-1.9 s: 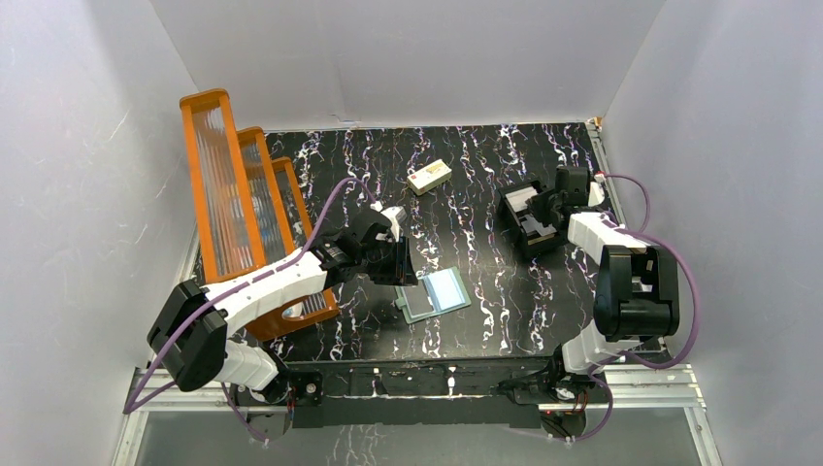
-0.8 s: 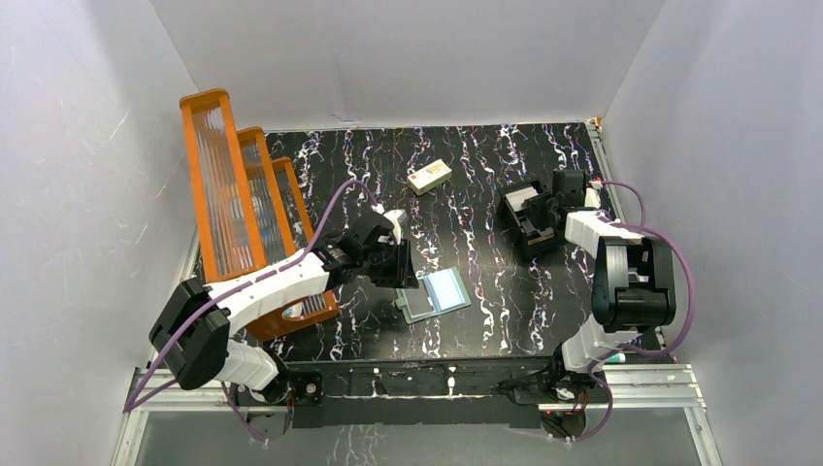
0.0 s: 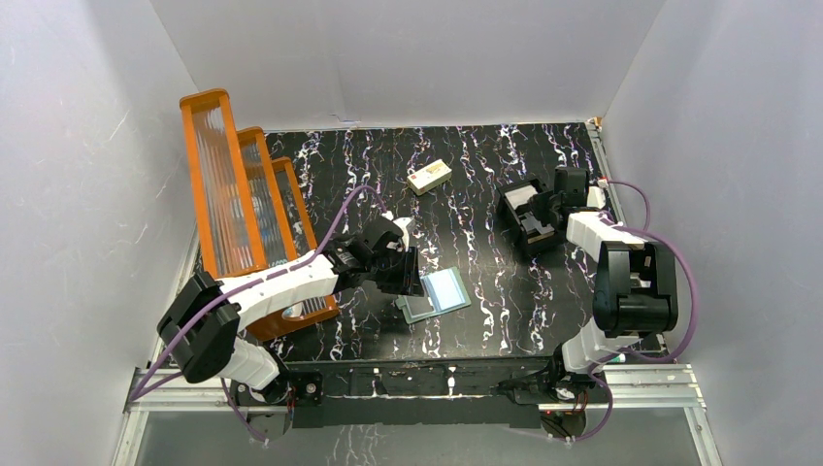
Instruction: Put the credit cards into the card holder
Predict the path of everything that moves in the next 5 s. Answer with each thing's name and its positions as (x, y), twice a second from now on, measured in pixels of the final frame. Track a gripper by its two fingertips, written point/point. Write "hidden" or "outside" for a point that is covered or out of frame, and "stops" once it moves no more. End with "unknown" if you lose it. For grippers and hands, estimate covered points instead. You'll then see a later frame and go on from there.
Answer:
black credit card: hidden hidden (495, 202) (481, 215) (457, 232) (446, 249) (431, 272) (417, 292) stops
robot's left gripper: (413, 292)/(423, 293) (414, 292)/(424, 293) (414, 263)/(426, 262) (427, 222)/(440, 217) (446, 223)/(451, 220) (429, 239)/(430, 239) (416, 272)/(418, 272) (413, 280)/(415, 279) (410, 286)/(411, 286) (411, 280)/(413, 279) (413, 280)/(414, 279)
robot's right gripper: (532, 202)/(532, 203) (538, 193)/(538, 193) (518, 202)/(518, 202) (487, 223)/(487, 223) (466, 231)/(466, 231) (468, 235)/(472, 239) (466, 277)/(476, 282) (456, 287)/(464, 291) (454, 296)/(460, 298) (453, 301)/(457, 303) (454, 294)/(465, 298)

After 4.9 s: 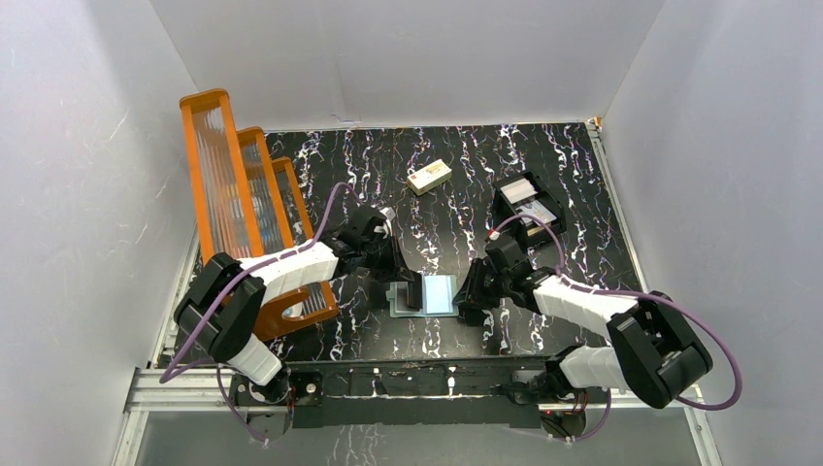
robot's left gripper: (412, 278)/(413, 278) (414, 282)/(415, 281) (416, 281)/(417, 280) (414, 280)/(416, 279) (410, 282)/(418, 279) (407, 281)/(412, 280) (411, 281)/(413, 280) (418, 279)/(419, 279) (412, 284)/(422, 280) (412, 286)/(423, 283) (424, 289)/(433, 287)

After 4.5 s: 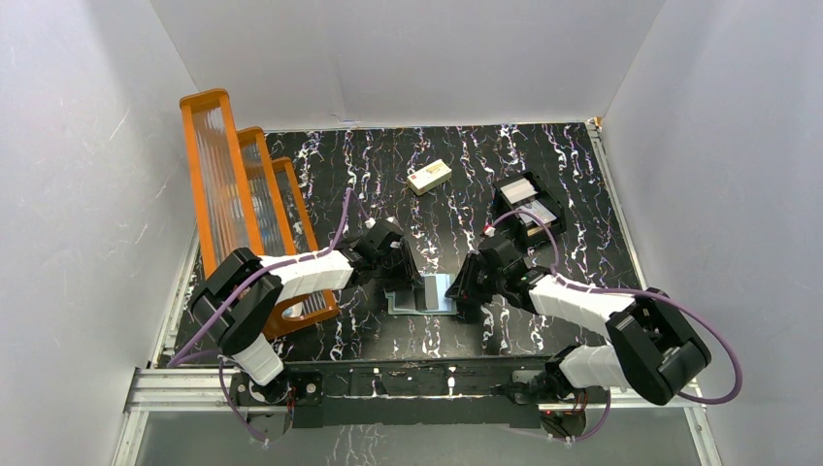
robot's left gripper: (412, 286)/(422, 282) (421, 290)/(430, 287) (420, 289)/(431, 286) (417, 287)/(430, 284) (415, 285)/(429, 282) (413, 285)/(429, 282) (420, 284)/(435, 280) (421, 287)/(435, 282) (402, 285)/(416, 282) (394, 292)/(401, 291) (397, 291)/(403, 290)

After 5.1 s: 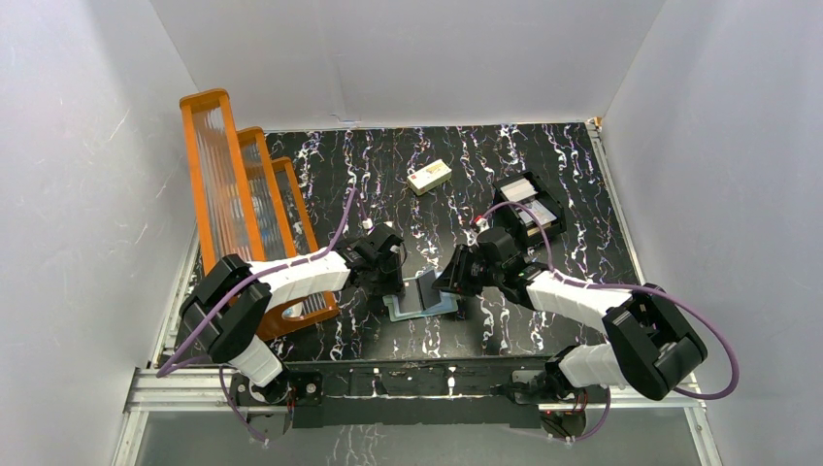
robot's left gripper: (396, 291)/(403, 290) (395, 292)/(402, 291) (394, 292)/(402, 291) (394, 292)/(402, 291) (394, 293)/(402, 291) (393, 293)/(402, 292) (394, 286)/(404, 284) (404, 276)/(414, 275) (404, 275)/(414, 274) (405, 277)/(413, 276) (402, 281)/(410, 279)
robot's right gripper: (433, 285)/(440, 288) (425, 280)/(431, 283) (428, 283)/(428, 283) (425, 286)/(425, 286) (420, 287)/(421, 288) (418, 289)/(418, 289) (416, 288)/(416, 289) (417, 292)/(417, 292) stops

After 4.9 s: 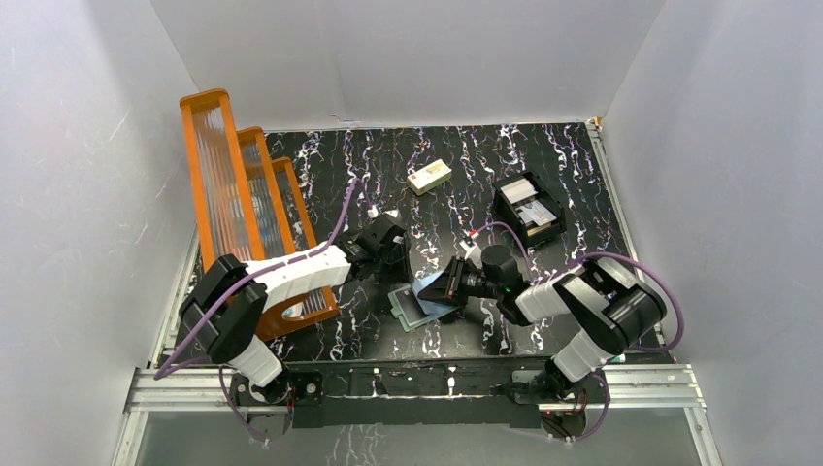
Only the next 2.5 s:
robot's right gripper: (419, 293)/(419, 294) (425, 293)/(427, 294) (431, 290)/(443, 299) (432, 298)/(440, 314) (433, 287)/(443, 301) (487, 204)/(508, 208)

